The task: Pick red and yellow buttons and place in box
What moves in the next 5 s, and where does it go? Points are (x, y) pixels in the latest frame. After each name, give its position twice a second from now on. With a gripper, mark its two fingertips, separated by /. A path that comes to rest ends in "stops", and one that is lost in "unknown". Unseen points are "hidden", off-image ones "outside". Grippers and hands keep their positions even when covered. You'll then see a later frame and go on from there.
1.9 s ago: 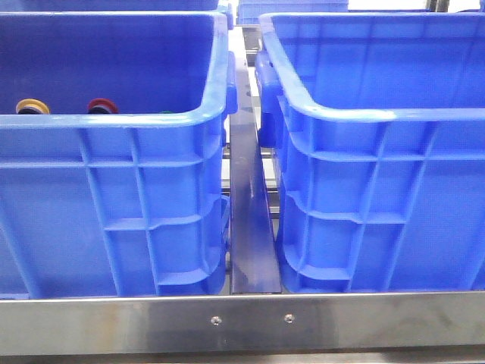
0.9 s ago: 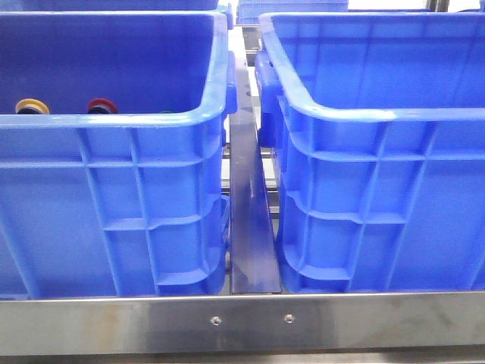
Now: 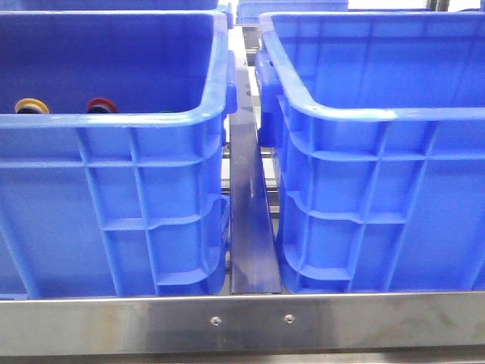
yellow push button: (32, 111) (32, 111) (31, 111) (34, 91) (92, 16) (197, 8) (214, 8) (224, 8) (224, 8) (225, 7) (237, 4)
left gripper: outside (0, 120)/(36, 118) (0, 131)/(32, 128) (10, 113)/(33, 109) (70, 45)/(92, 39) (175, 35)/(197, 29) (190, 37)/(215, 30) (199, 38)/(225, 31) (199, 38)/(225, 31) (200, 36)/(226, 29) (200, 21)/(245, 16)

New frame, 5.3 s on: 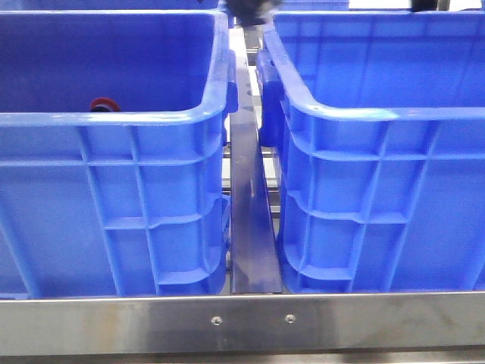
yellow push button: (253, 2) (398, 5) (396, 69) (387, 105) (386, 108) stops
left gripper: (200, 2)/(271, 0) (199, 2)/(273, 0) (199, 2)/(273, 0) (199, 2)/(273, 0) (199, 2)/(273, 0) (199, 2)/(273, 0) (199, 2)/(273, 0) (199, 2)/(273, 0) (96, 12)/(168, 7) (33, 55)/(103, 50) (41, 119)/(106, 117)
right gripper: outside outside (381, 42)/(416, 44) (369, 85)/(401, 87) (368, 89)/(400, 90) (368, 89)/(400, 90) (364, 90)/(408, 91) (380, 53)/(421, 58) outside outside outside

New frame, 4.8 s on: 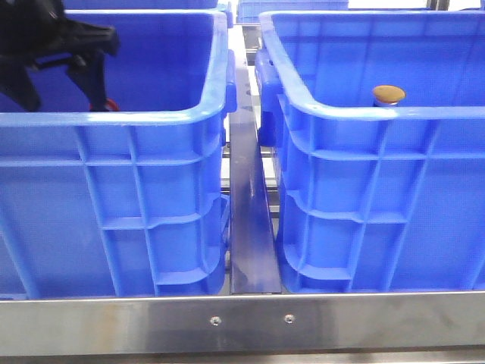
red push button: (103, 111) (103, 111) (105, 112) (129, 9) (247, 0) (271, 0) hidden hidden (456, 12) (463, 58) (457, 103)
left gripper: (33, 109)/(101, 108) (52, 133)/(114, 130) (71, 132)/(99, 129) (113, 30)/(135, 26) outside outside outside outside (221, 5)/(305, 2) stops
right gripper: outside outside outside outside outside outside outside outside outside (452, 65)/(483, 67) (441, 89)/(472, 89)

